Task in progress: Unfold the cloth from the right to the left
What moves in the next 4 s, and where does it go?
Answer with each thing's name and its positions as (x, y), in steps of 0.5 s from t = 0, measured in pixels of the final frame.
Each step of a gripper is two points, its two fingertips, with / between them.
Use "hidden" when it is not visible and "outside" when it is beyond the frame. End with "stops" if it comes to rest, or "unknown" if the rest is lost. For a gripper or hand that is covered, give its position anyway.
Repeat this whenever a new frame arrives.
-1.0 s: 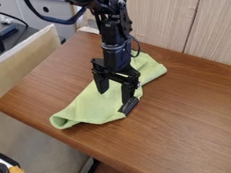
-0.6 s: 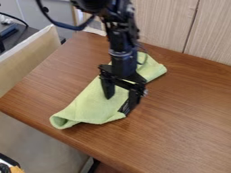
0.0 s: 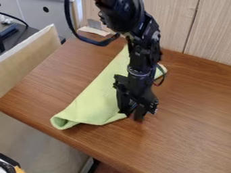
light green cloth: (109, 88) (109, 88) (108, 86) (105, 75) (101, 76) (96, 78) stops
black robot gripper: (126, 115)/(138, 121) (125, 112)/(132, 115) (119, 99)/(123, 100) (92, 64)/(95, 65) (63, 67)/(67, 67) (51, 74)/(58, 73) (46, 74)/(63, 73) (43, 67)/(66, 67) (41, 55)/(65, 57)

